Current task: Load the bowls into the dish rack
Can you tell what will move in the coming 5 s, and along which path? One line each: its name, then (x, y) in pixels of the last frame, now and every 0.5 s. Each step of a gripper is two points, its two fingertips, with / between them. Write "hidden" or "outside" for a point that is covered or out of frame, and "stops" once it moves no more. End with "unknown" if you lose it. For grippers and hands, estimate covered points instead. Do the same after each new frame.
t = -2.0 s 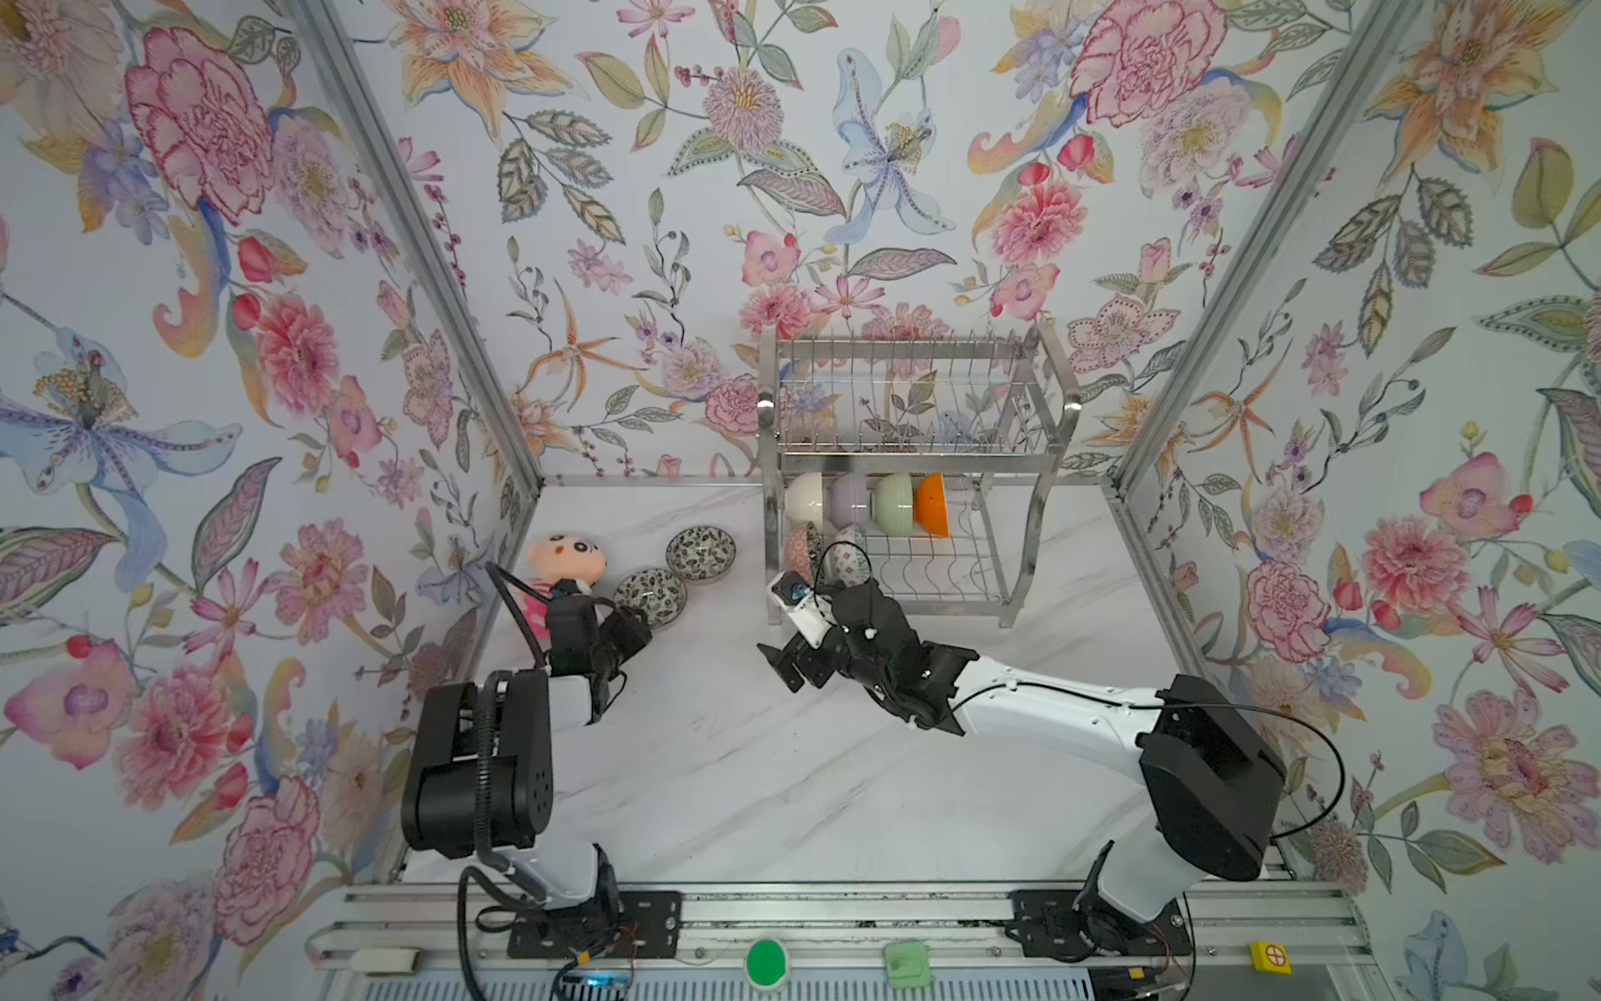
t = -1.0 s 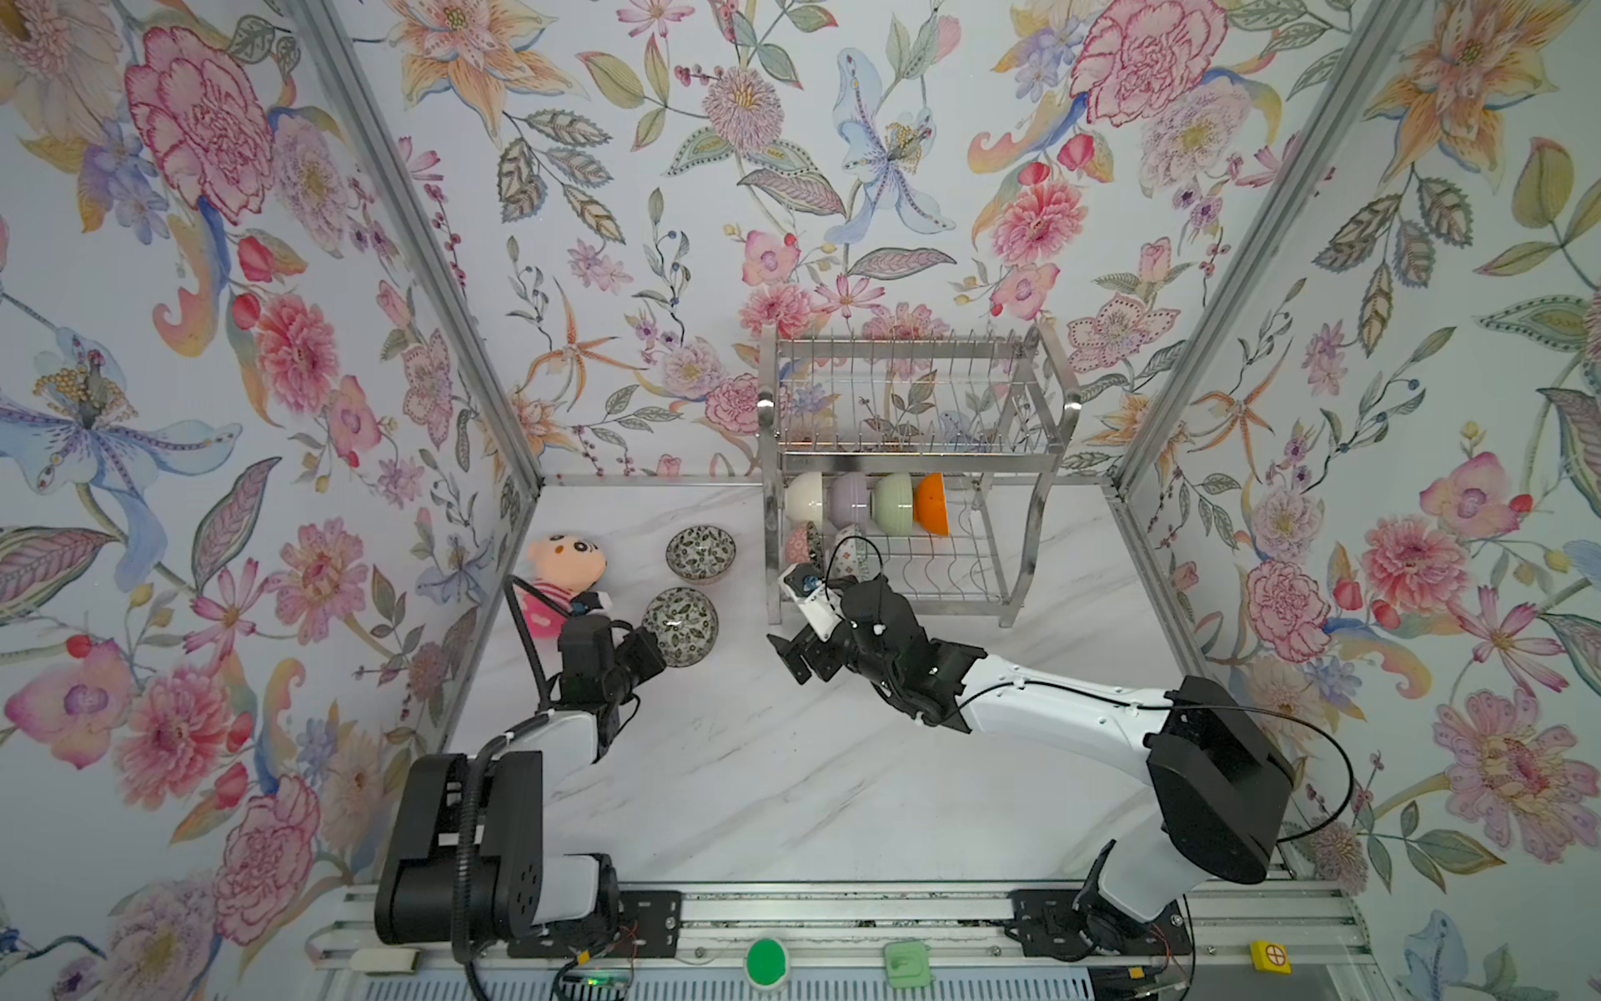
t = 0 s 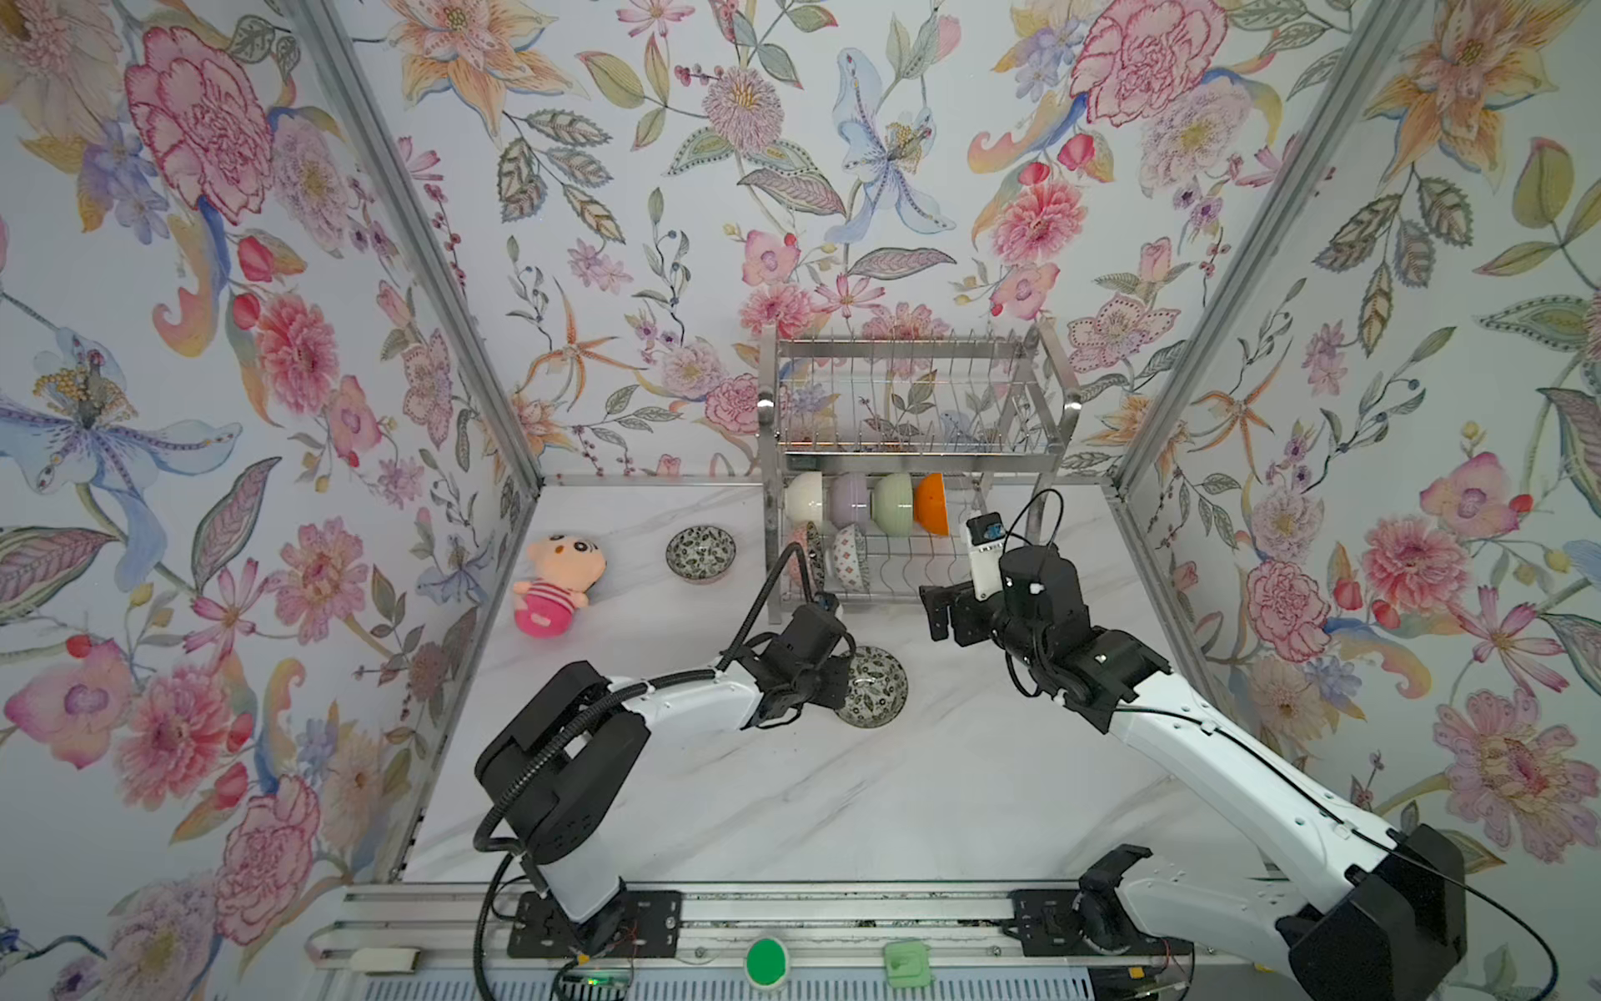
pink bowl with black-and-white patterned inside: (868, 686) (883, 676) (881, 676) (879, 676) (876, 676) hidden (900, 625) (925, 587) (920, 573) (905, 565) (894, 561)
robot's left gripper: (835, 675)/(839, 675) (847, 665)/(859, 668) (779, 609)/(829, 618) (695, 640)/(752, 633) (704, 660)/(753, 652) (718, 668)/(765, 660) (757, 645)/(809, 650) (802, 629)/(857, 641) (823, 619)/(878, 632) stops
robot's right gripper: (920, 592)/(985, 573) (927, 599)/(990, 584) (914, 609)/(976, 594) (845, 686)/(891, 668) (835, 690)/(860, 682) (839, 668)/(844, 667) (870, 632)/(873, 632) (914, 576)/(916, 576) (910, 560)/(912, 561) (898, 548)/(899, 549) (888, 544)/(889, 545)

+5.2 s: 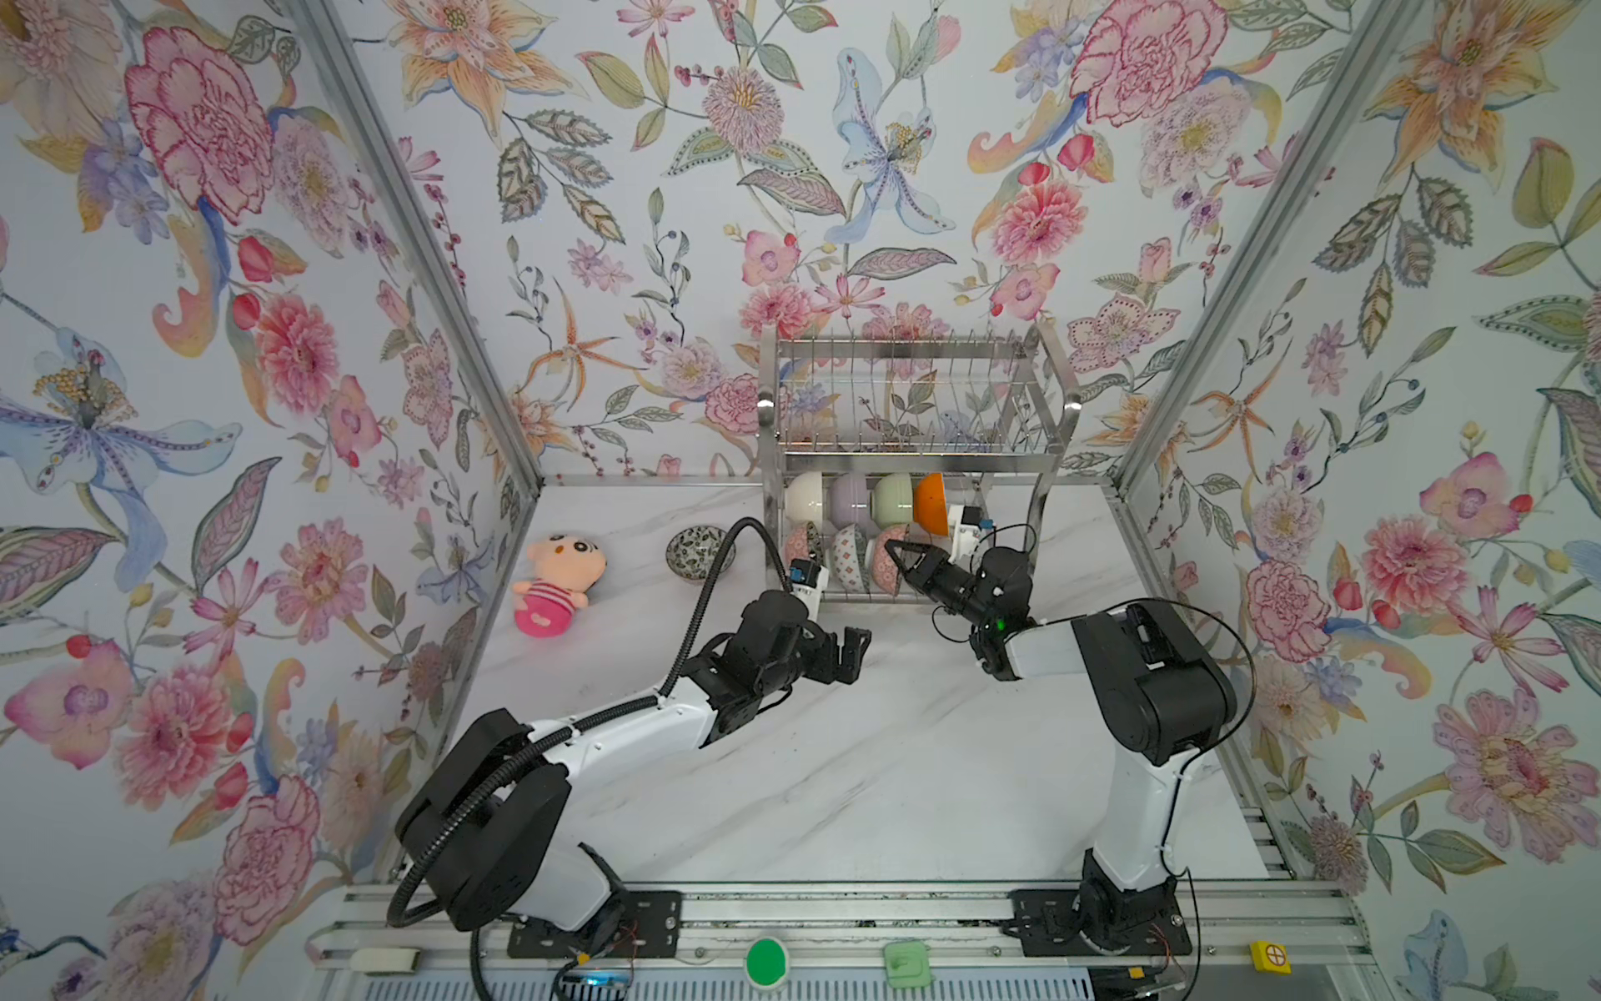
pink bowl with black-and-white patterned inside: (700, 551) (700, 551) (700, 551) (700, 551) (700, 551) (700, 551) (700, 551) (700, 551) (699, 561) (697, 573) (695, 586)
robot's left gripper: (814, 624)/(870, 638) (812, 625)/(869, 639) (811, 624)/(868, 638) (811, 624)/(868, 638) (808, 627)/(865, 641) (779, 610)/(839, 621) (666, 588)/(723, 573) (636, 602)/(687, 574) (648, 585)/(686, 560) (665, 573)/(677, 565) (667, 599)/(669, 598)
robot's right gripper: (887, 544)/(888, 545) (887, 543)/(888, 544) (887, 542)/(890, 544) (890, 541)/(893, 543) (903, 536)/(907, 539) (910, 537)/(915, 540) (839, 580)/(871, 574) (757, 624)/(806, 591) (752, 636)/(804, 598) (763, 637)/(815, 600) (783, 625)/(837, 594)

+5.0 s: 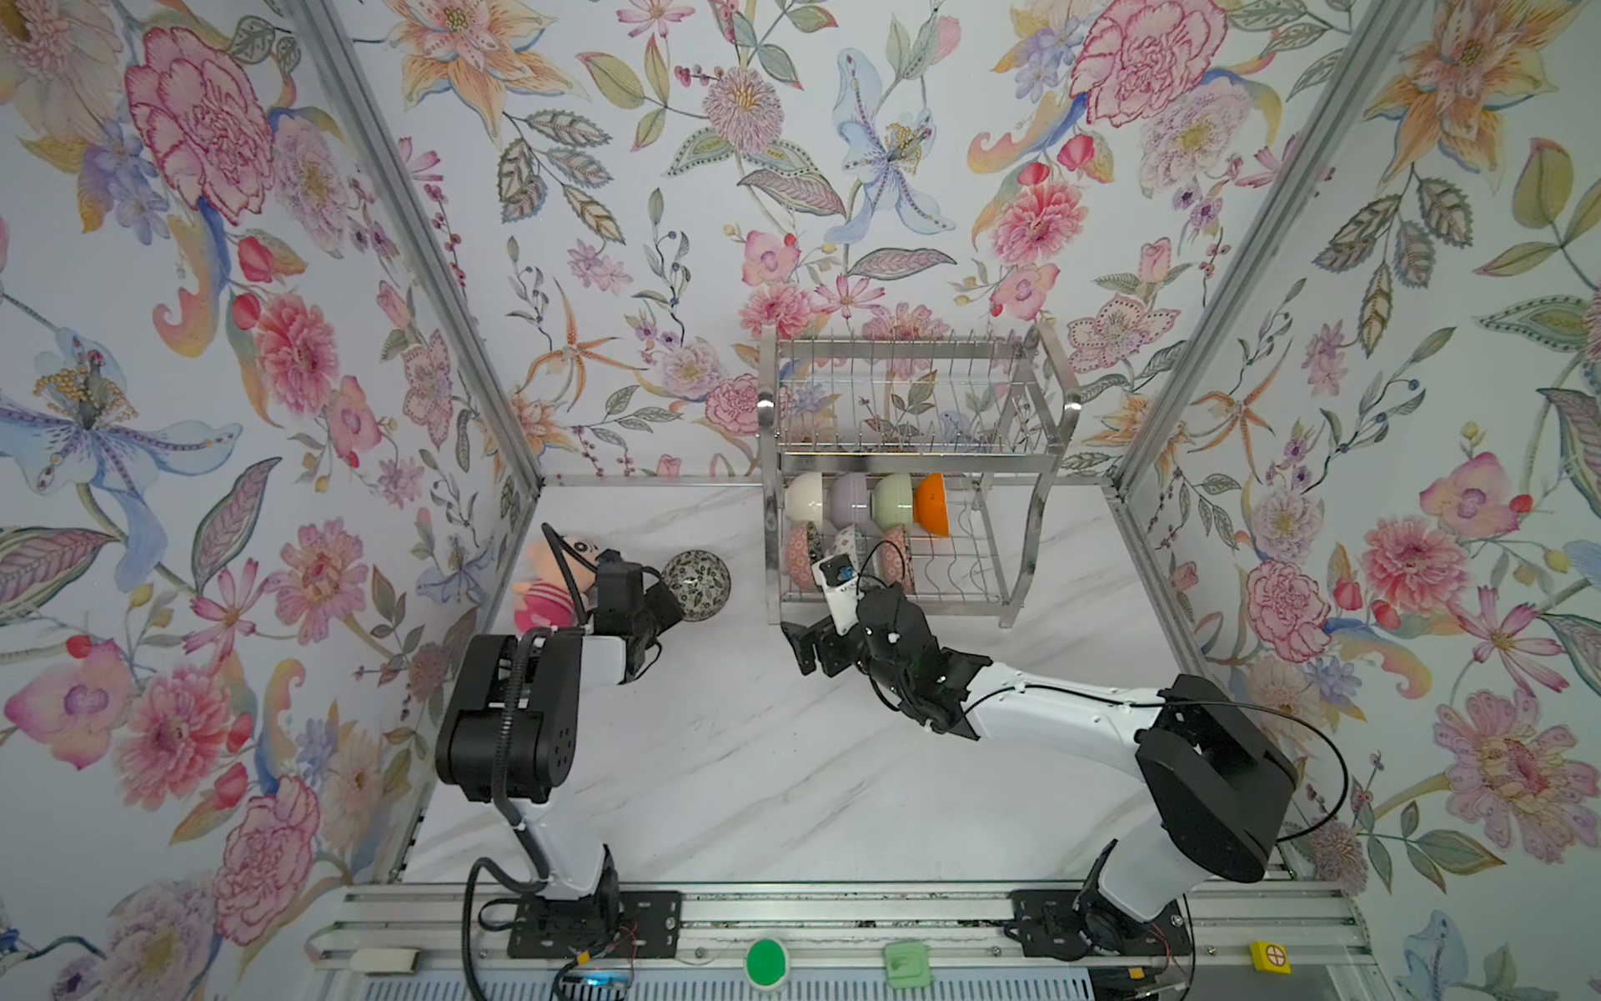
pink bowl with black-and-white patterned inside: (695, 586) (722, 627) (798, 679) (872, 686) (918, 683) (924, 680) (926, 678) (926, 678) (926, 678) (926, 678) hidden
robot's left gripper: (667, 599)/(669, 598) (683, 620)/(685, 619) (759, 688)/(762, 688) (857, 667)/(860, 668) (885, 668)/(888, 668) (890, 663)/(898, 666) (886, 660)/(903, 665) (864, 634)/(890, 642) (793, 627)/(834, 634) (793, 653)/(845, 659) (785, 655)/(835, 660)
robot's right gripper: (783, 625)/(837, 594) (817, 605)/(872, 580) (874, 589)/(933, 572) (936, 604)/(998, 598) (968, 612)/(1029, 615) (966, 616)/(1026, 619) (964, 622)/(1023, 625) (962, 622)/(1020, 626) (942, 634)/(998, 637) (886, 655)/(942, 647) (869, 669)/(907, 659)

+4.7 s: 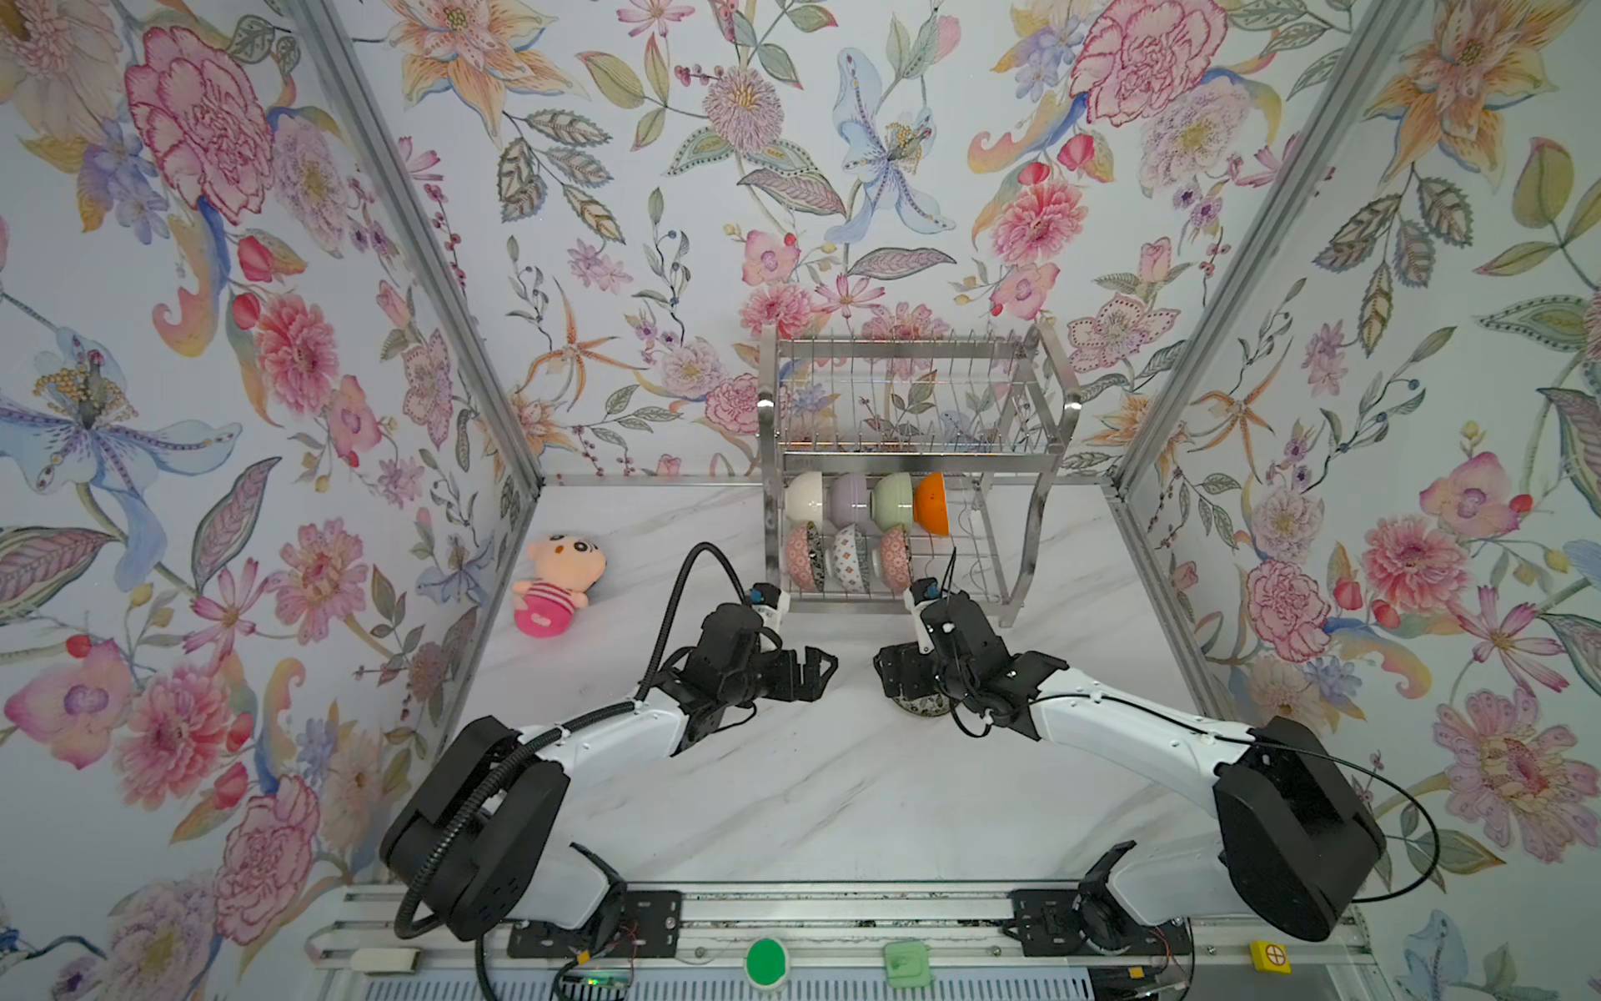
pink bowl with black-and-white patterned inside: (926, 678) hidden hidden hidden (936, 638) (961, 626) (955, 593) (949, 572) (944, 563) stops
robot's left gripper: (785, 658)/(835, 663) (785, 656)/(835, 659) (785, 657)/(834, 659) (786, 654)/(835, 656) (784, 648)/(833, 651) (807, 629)/(856, 632) (840, 616)/(892, 623) stops
robot's right gripper: (876, 662)/(927, 652) (868, 670)/(898, 661) (878, 672)/(892, 668) (887, 666)/(891, 665) (889, 653)/(891, 652) (935, 619)/(938, 619) (957, 576)/(958, 576) (949, 562)/(950, 563) (949, 549)/(949, 550) stops

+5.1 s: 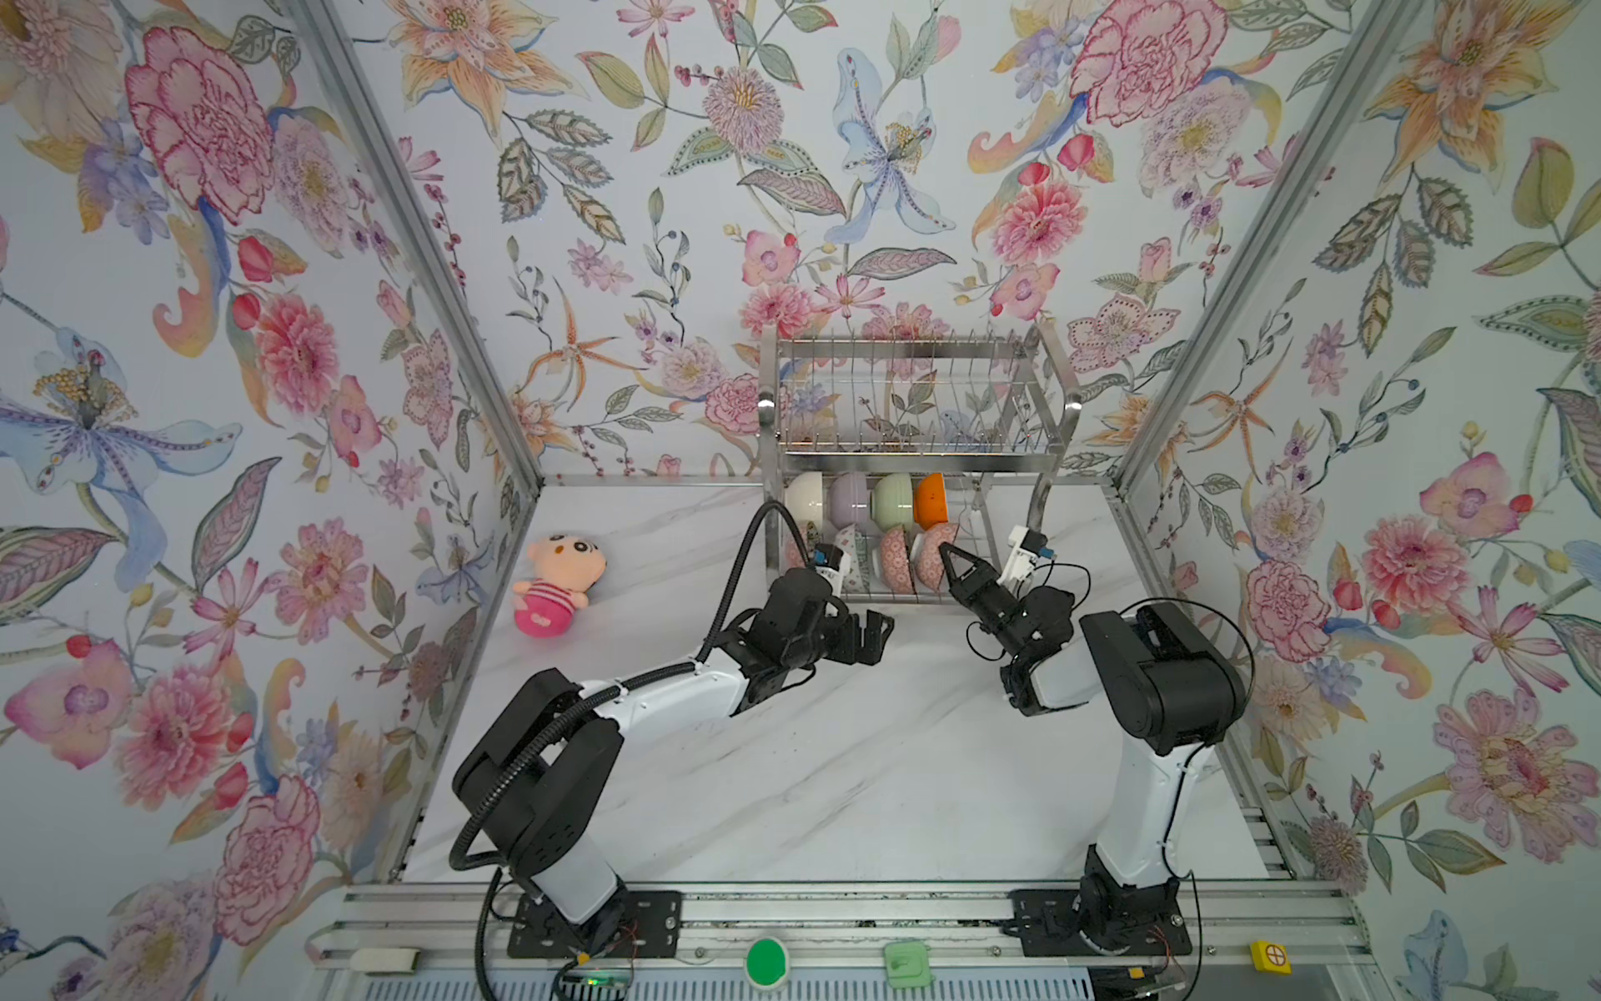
robot's left gripper: (839, 615)/(893, 625) (840, 614)/(895, 624) (841, 615)/(897, 625) (841, 615)/(897, 625) (841, 615)/(897, 626) (842, 616)/(897, 627) (811, 587)/(872, 602) (622, 568)/(690, 557) (525, 609)/(591, 579) (536, 617)/(599, 595) (546, 627)/(611, 610)
robot's right gripper: (943, 546)/(944, 547) (944, 544)/(945, 545) (941, 544)/(945, 548) (942, 546)/(947, 550) (952, 549)/(959, 554) (965, 546)/(973, 553) (974, 553)/(989, 560) (1005, 566)/(1049, 585) (1054, 586)/(1109, 620) (1077, 607)/(1138, 640) (1053, 622)/(1121, 638)

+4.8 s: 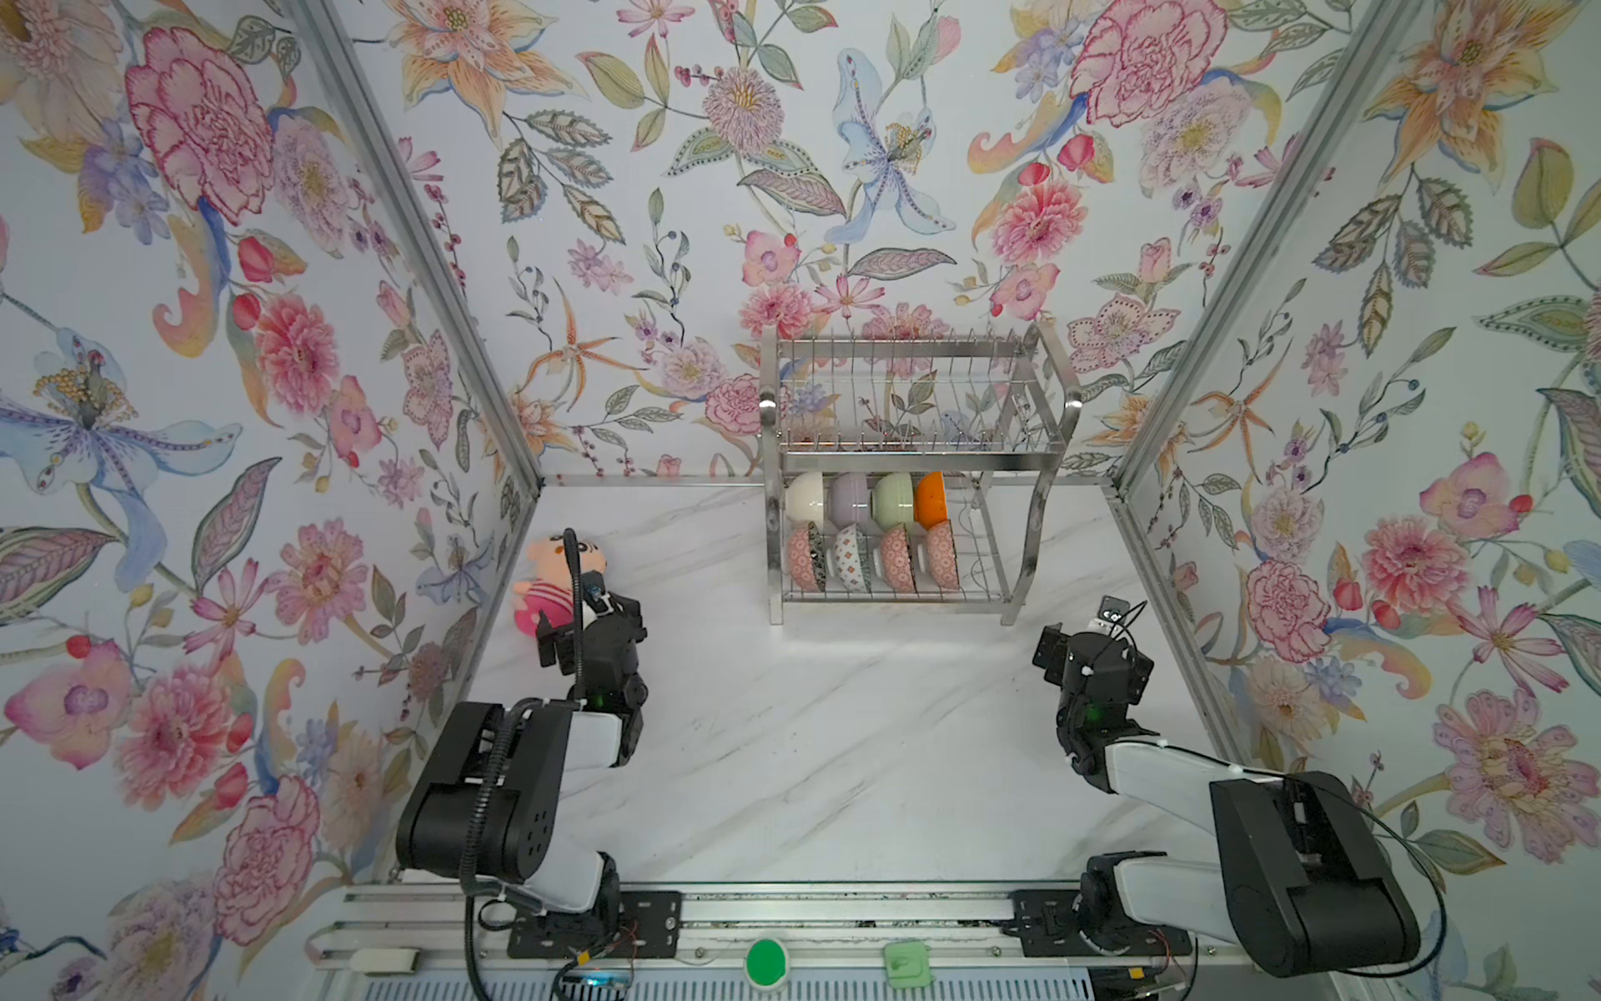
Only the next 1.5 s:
robot's right gripper: (1061, 627)/(1128, 649) (1046, 618)/(1115, 632) (1041, 617)/(1111, 630) (1051, 599)/(1118, 611)

